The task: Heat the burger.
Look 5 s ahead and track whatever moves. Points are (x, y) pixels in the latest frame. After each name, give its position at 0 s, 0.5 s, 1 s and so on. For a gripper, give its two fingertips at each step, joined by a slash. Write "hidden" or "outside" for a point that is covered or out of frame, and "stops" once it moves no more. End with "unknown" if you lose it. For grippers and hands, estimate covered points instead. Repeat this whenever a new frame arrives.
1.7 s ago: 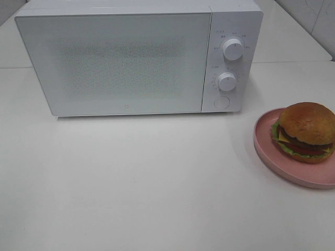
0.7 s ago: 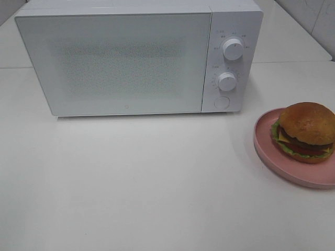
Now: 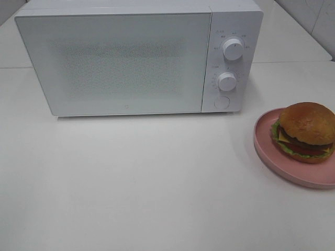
right gripper: outside outside outside outside outside outside (275, 73)/(277, 69) (200, 85)/(203, 82) (199, 90)/(201, 86) (198, 104)/(201, 100) (205, 106)/(207, 102)

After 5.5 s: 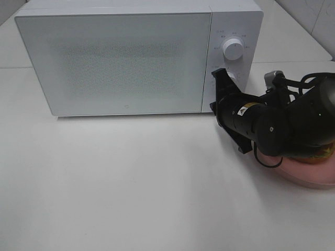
white microwave door: (118, 65) (118, 65) (118, 65) (118, 65) (118, 65) (118, 65) (118, 65) (118, 65) (109, 75) (88, 97) (68, 115)
right gripper: (211, 108)/(213, 105) (218, 112)/(219, 108) (218, 111)/(219, 107) (217, 107)/(218, 103) (218, 105)/(219, 101) (219, 105)/(220, 101) (219, 105)/(220, 101) (220, 104)/(221, 101) (218, 103)/(219, 99) (213, 99)/(214, 96) (204, 96)/(205, 92)

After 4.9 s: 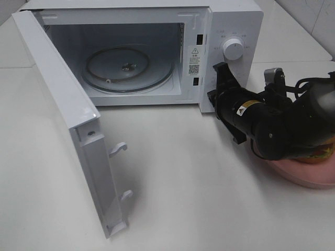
white microwave door: (72, 114) (62, 118) stops
pink plate: (304, 148) (304, 148) (304, 148) (304, 148) (304, 148) (304, 148) (304, 148) (304, 148) (304, 148) (297, 149) (282, 148)
burger: (305, 133) (305, 133) (305, 133) (305, 133) (305, 133) (305, 133) (305, 133) (305, 133) (305, 133) (298, 133) (279, 132)
right gripper: (209, 97)/(210, 93) (183, 96)/(184, 92) (174, 103)/(175, 99) (185, 119)/(191, 115) (202, 141)/(214, 137) (211, 154)/(237, 143) (225, 168)/(259, 152) (235, 178)/(269, 159) (240, 181)/(272, 160) (252, 173)/(263, 164) (250, 172)/(254, 165)

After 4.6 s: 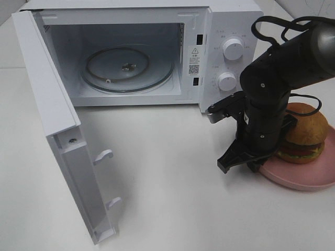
pink plate: (296, 150) (279, 147) (261, 145) (237, 136) (199, 131) (171, 125) (154, 98) (138, 99) (130, 95) (121, 90) (118, 78)
burger: (296, 133) (275, 132) (255, 130) (231, 121) (192, 121) (164, 115) (150, 87) (134, 91) (124, 86) (115, 81) (111, 66)
right gripper: (255, 172)/(260, 165) (249, 172)/(253, 165) (243, 173)/(246, 166) (238, 167)/(240, 161) (216, 159)/(217, 153) (199, 150)/(201, 144) (182, 122)/(184, 116) (164, 122)/(166, 116) (155, 115)/(157, 109) (146, 107)/(148, 101) (138, 95)/(140, 90)

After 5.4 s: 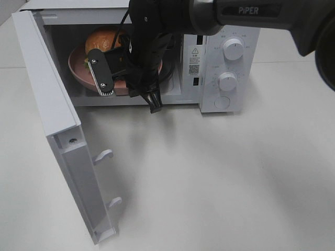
pink plate: (115, 68) (126, 69) (134, 70) (137, 71) stops
burger: (108, 54) (120, 55) (129, 57) (132, 58) stops
right gripper: (132, 85)/(133, 80) (138, 86)/(140, 81) (140, 90)/(145, 81) (134, 99)/(149, 82) (128, 109)/(154, 92) (128, 115)/(161, 104) (150, 102)/(185, 90) (178, 93)/(215, 77) outside outside outside

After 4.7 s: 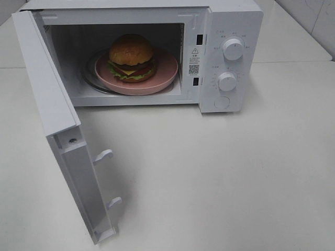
white microwave door: (62, 118) (62, 118) (62, 118) (62, 118) (73, 113) (87, 107) (106, 91) (117, 74) (119, 67) stops
left gripper: outside outside outside outside outside (64, 98)/(65, 92) (93, 90)/(95, 85) (135, 79)/(137, 74) (172, 72)/(174, 68) (192, 68)/(193, 64) (195, 67)/(197, 63)

